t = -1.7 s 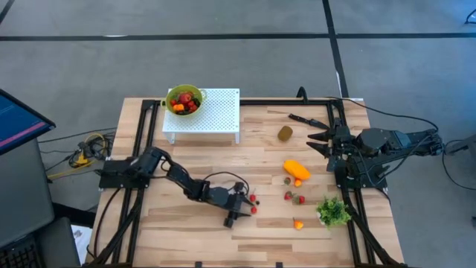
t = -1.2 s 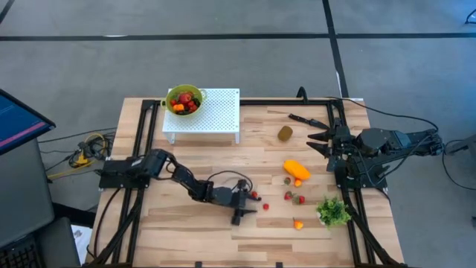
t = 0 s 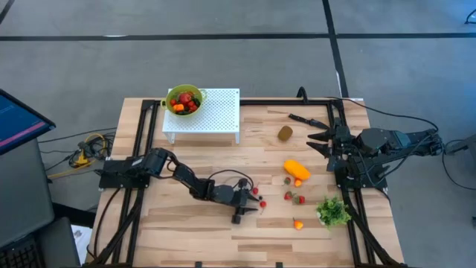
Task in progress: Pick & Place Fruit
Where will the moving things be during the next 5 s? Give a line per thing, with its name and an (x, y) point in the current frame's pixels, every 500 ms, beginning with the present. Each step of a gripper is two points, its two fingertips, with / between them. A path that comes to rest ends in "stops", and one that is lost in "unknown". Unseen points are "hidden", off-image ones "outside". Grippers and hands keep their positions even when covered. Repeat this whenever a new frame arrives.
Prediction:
red cherry: (263, 204) (263, 204) (263, 204) (264, 205) (263, 205) (264, 204) (261, 203) (245, 165) (218, 128) (195, 108) (187, 104)
robot's left gripper: (258, 202)/(257, 210) (261, 200)/(259, 208) (263, 199)/(261, 211) (264, 199)/(262, 211) (264, 200)/(263, 208) (264, 201)/(263, 206) (262, 201)/(261, 206) (250, 163)/(250, 168) (217, 122)/(220, 127) (193, 106)/(198, 109) (186, 102)/(191, 105)

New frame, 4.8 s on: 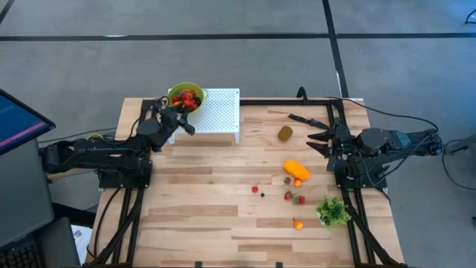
robot's left gripper: (186, 102)/(191, 105) (185, 101)/(192, 106) (204, 126)/(208, 135) (226, 173)/(226, 183) (240, 182)/(240, 192) (249, 185)/(250, 199) (255, 182)/(257, 195) (257, 184)/(258, 195) stops

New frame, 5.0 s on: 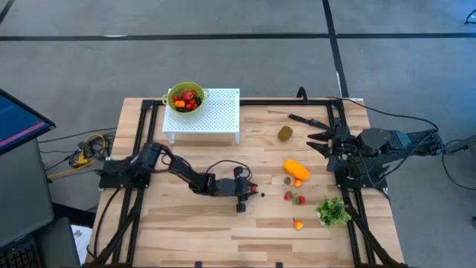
red cherry: (254, 189) (238, 160) (222, 147) (238, 145) (251, 141) (253, 136) (251, 132) stops
robot's left gripper: (258, 186)/(258, 191) (243, 158)/(245, 163) (216, 126)/(219, 131) (201, 122)/(204, 124) (216, 143)/(218, 147) (241, 164)/(243, 176) (255, 181)/(256, 196) (260, 187)/(261, 200) (264, 190)/(265, 201) (264, 195)/(264, 197) (264, 195)/(264, 198)

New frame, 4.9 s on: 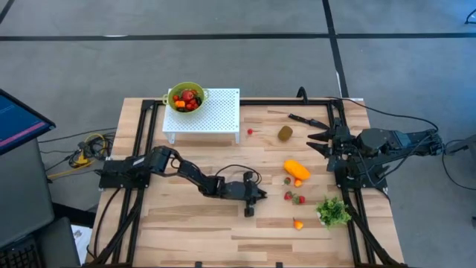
dark blueberry: (263, 195) (256, 178) (216, 126) (188, 109) (181, 105) (183, 109) stops
robot's left gripper: (264, 195)/(264, 198) (260, 177)/(260, 180) (221, 124)/(223, 126) (191, 104)/(193, 106) (185, 99)/(189, 101) (186, 102)/(195, 108) (185, 101)/(192, 106) (183, 101)/(188, 104) (191, 104)/(197, 109) (208, 149)/(206, 155) (190, 184)/(184, 188)

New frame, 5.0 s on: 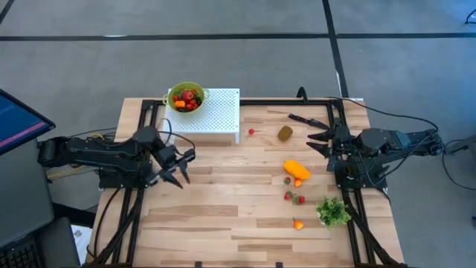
robot's left gripper: (190, 184)/(184, 188) (207, 194)/(203, 199) (217, 181)/(216, 187) (225, 182)/(225, 186) (228, 183)/(228, 188) stops
robot's right gripper: (307, 143)/(308, 137) (307, 143)/(308, 137) (307, 142)/(308, 136) (287, 126)/(290, 120) (263, 125)/(265, 119) (251, 126)/(253, 120) (248, 134)/(251, 123) (248, 134)/(251, 124) (250, 135)/(254, 124) (245, 137)/(250, 127) (251, 139)/(257, 130)

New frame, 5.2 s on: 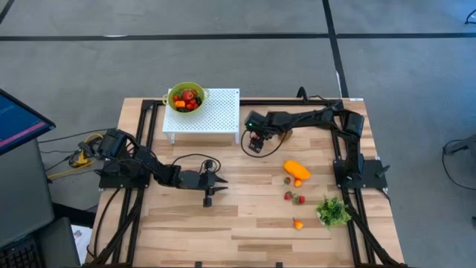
red cherry: (251, 132) (251, 132) (251, 133) (251, 134) (251, 134) (251, 135) hidden hidden (236, 182) (234, 183) (233, 185)
robot's right gripper: (254, 141)/(260, 131) (253, 140)/(259, 131) (254, 141)/(258, 134) (255, 139)/(257, 137) (255, 140)/(257, 137) (254, 140)/(256, 137) (247, 159)/(248, 155) (238, 181)/(238, 177) (236, 182)/(236, 178) (236, 186)/(235, 182) (233, 188)/(233, 184)

